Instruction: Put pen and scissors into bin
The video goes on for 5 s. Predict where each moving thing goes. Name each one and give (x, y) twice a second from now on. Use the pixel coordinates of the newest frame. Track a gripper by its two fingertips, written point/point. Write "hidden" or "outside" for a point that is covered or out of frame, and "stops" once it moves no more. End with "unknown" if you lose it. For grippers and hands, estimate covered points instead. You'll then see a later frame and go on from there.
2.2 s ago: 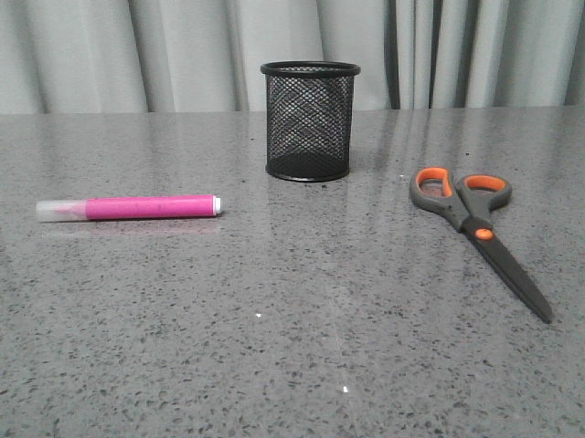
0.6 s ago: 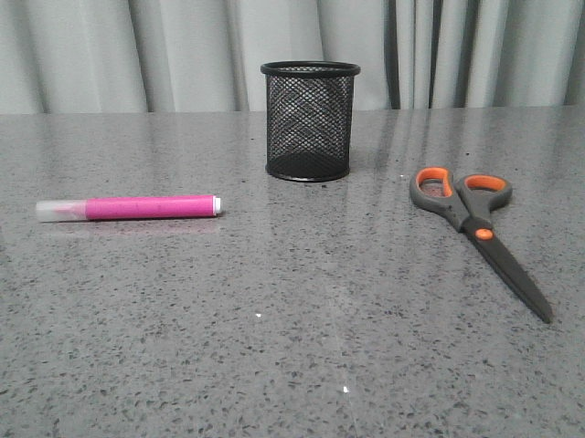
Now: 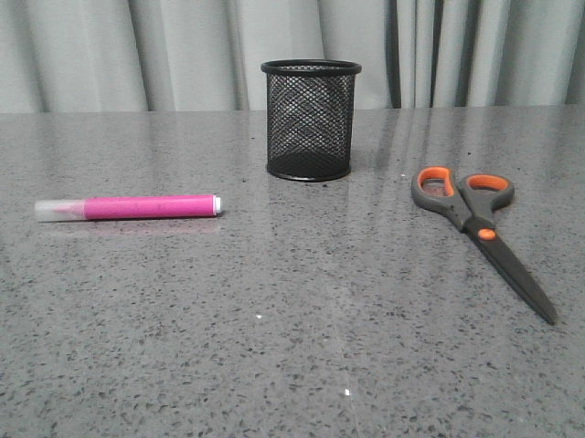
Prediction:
pink pen: (129, 208) (129, 208) (129, 208) (129, 208) (129, 208) (129, 208) (126, 209) (123, 211) (169, 130) hidden (320, 58)
robot's left gripper: outside outside outside outside (70, 98)/(67, 116) (164, 184)/(155, 209) (155, 220)/(151, 229) (152, 221)/(149, 228) outside outside (356, 28)/(368, 28)

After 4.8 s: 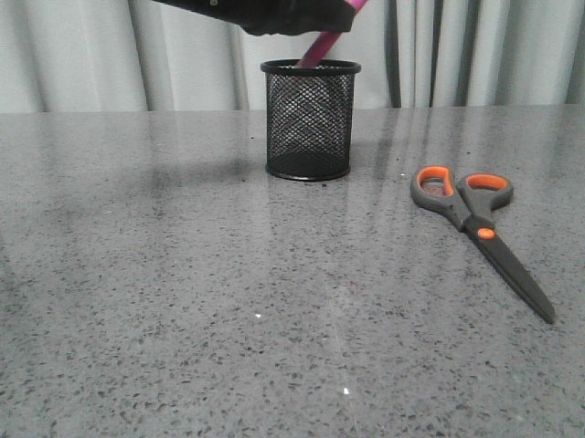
pink pen: (321, 48) (318, 73) (316, 97) (315, 102) stops
grey and orange scissors: (482, 228) (482, 228) (482, 228) (482, 228) (482, 228) (482, 228) (482, 228) (482, 228) (483, 228) (481, 216) (467, 153)
robot's left gripper: (355, 27)/(362, 28) outside outside outside outside stops
robot's right gripper: outside outside outside outside outside (471, 170)/(536, 160) (443, 211)/(506, 202) (440, 227)/(501, 217) (440, 226)/(501, 216) (438, 231)/(499, 221) (442, 232)/(485, 226)

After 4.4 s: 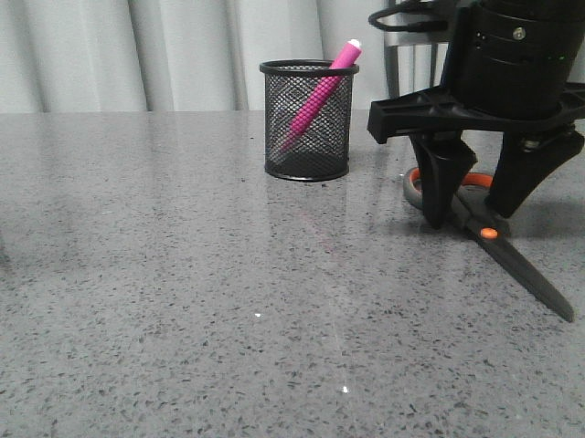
grey and orange scissors: (484, 228) (470, 166) (456, 103) (442, 41) (367, 19) (307, 10) (310, 53) (305, 75) (298, 79) stops
robot's right gripper: (440, 230)/(501, 220) (439, 232)/(495, 223) (449, 231)/(479, 226) (414, 26)/(444, 28) outside outside (294, 44)/(315, 46) (291, 47)/(312, 49) outside outside outside

